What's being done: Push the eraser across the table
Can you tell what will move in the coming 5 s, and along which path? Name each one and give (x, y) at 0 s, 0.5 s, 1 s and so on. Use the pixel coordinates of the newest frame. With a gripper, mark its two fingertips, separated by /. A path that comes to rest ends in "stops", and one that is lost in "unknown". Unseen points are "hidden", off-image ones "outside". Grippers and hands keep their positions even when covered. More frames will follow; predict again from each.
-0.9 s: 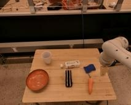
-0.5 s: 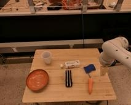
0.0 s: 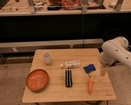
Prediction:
robot's right gripper: (101, 75)/(97, 60) (101, 75)/(97, 60) (96, 77)/(92, 63) (93, 78)/(88, 65) (90, 80)/(85, 67) (88, 81)/(82, 68) (86, 81)/(80, 68) (86, 82)/(79, 69) (85, 82)/(78, 70) (84, 82)/(77, 70) (84, 83)/(76, 71)

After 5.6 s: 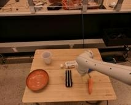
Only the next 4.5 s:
robot's right gripper: (83, 83)/(75, 71) (82, 83)/(74, 72) (82, 83)/(73, 72) (81, 84)/(73, 73) (81, 84)/(73, 73) (81, 84)/(72, 74) (81, 84)/(72, 74) (81, 84)/(71, 74) (78, 83)/(72, 77) (74, 81)/(73, 80)

